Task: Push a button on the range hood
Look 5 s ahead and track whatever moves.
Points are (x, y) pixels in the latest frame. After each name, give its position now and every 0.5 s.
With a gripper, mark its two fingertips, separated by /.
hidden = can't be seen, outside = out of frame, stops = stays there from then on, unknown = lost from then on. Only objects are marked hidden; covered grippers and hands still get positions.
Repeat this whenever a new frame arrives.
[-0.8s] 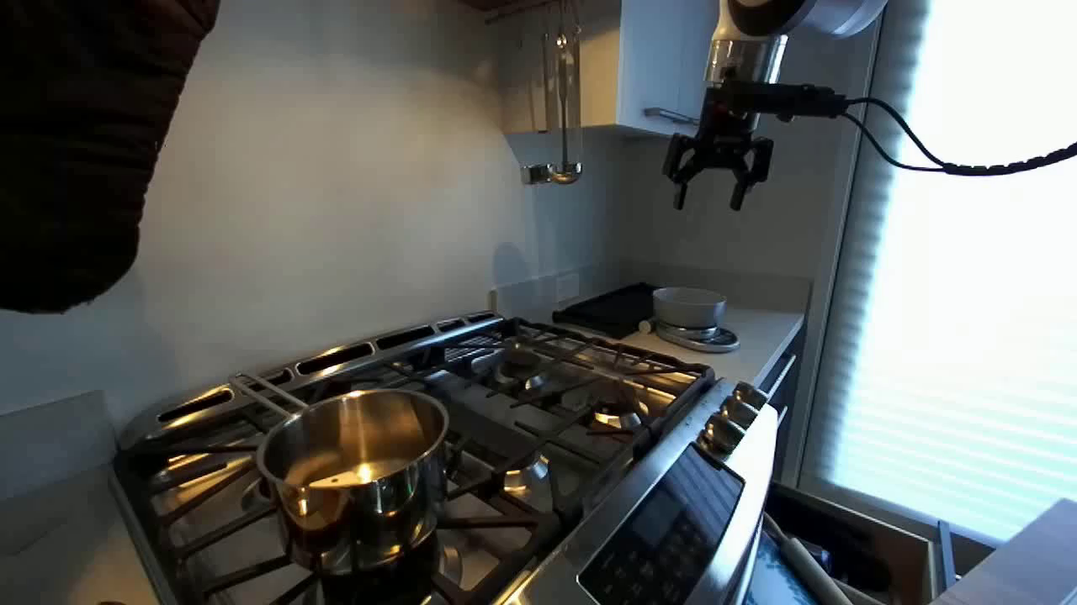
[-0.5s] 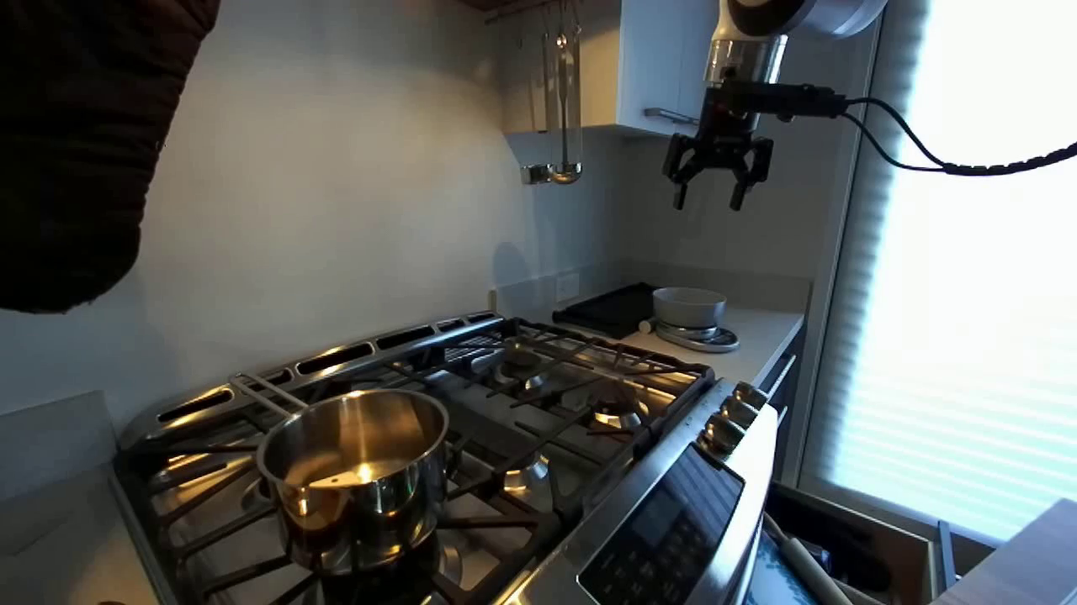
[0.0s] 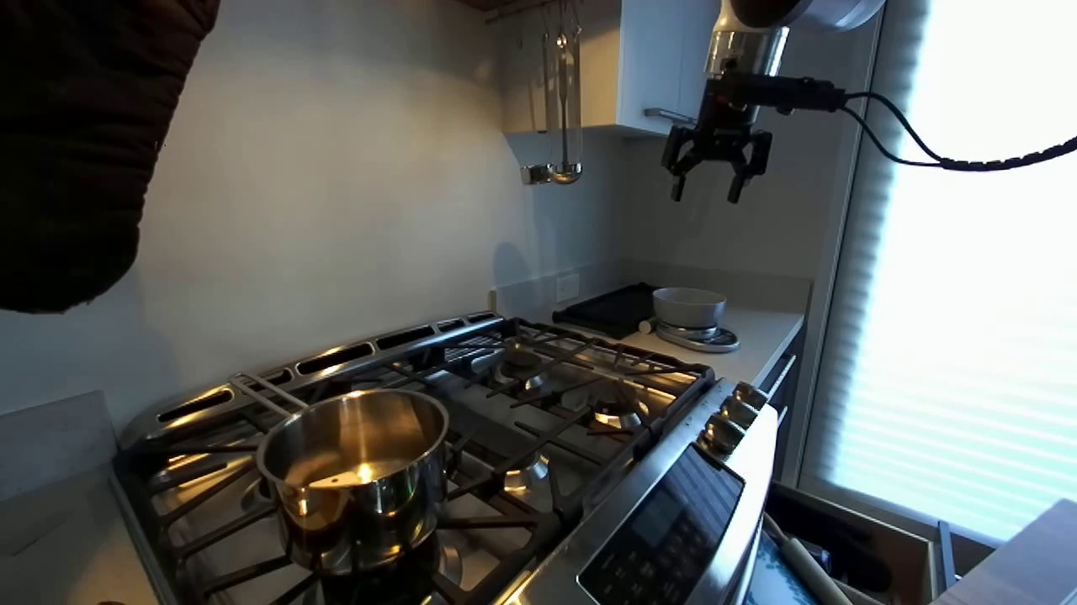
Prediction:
black robot gripper: (675, 198)/(732, 202) (683, 99)/(738, 116) outside outside outside outside outside outside outside outside outside

